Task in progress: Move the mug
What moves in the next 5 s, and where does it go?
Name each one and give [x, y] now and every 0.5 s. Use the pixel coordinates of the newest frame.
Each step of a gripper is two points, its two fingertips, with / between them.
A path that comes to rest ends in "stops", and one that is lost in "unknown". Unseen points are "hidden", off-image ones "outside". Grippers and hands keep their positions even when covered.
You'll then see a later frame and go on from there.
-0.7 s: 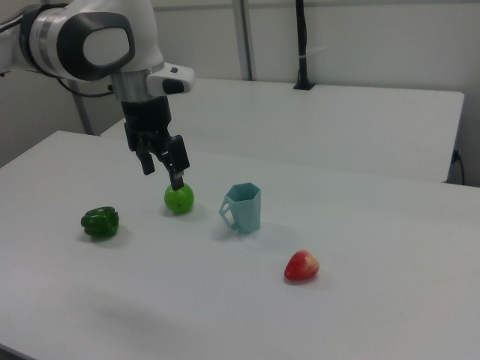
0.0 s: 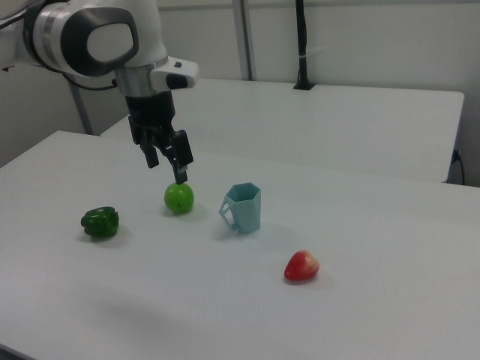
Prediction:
light blue mug: [242, 208] [242, 208] [242, 208] [242, 208] [242, 208] [242, 208] [244, 207] [245, 203] [243, 186] [213, 193] [178, 205]
gripper: [183, 181]/[157, 167] [220, 192]/[197, 178] [227, 207]/[208, 191] [235, 215]/[217, 199] [237, 220]/[219, 204] [236, 223]/[223, 211] [233, 224]/[226, 217] [232, 223]/[227, 218] [231, 203]/[226, 199] [194, 190]/[189, 187] [162, 217]/[157, 213]

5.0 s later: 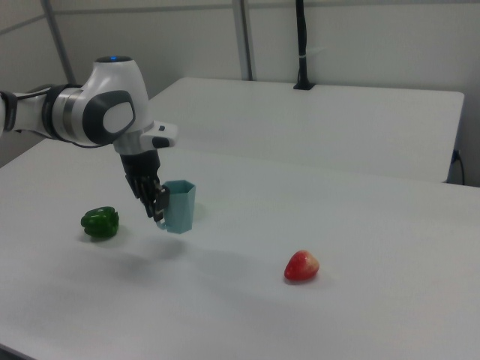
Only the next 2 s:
light blue mug: [175, 206] [173, 231] [170, 252] [167, 253] [164, 255]
gripper: [161, 219]/[156, 216] [156, 250]/[150, 247] [156, 264]/[149, 260] [160, 267]/[143, 257] [173, 236]/[148, 223]

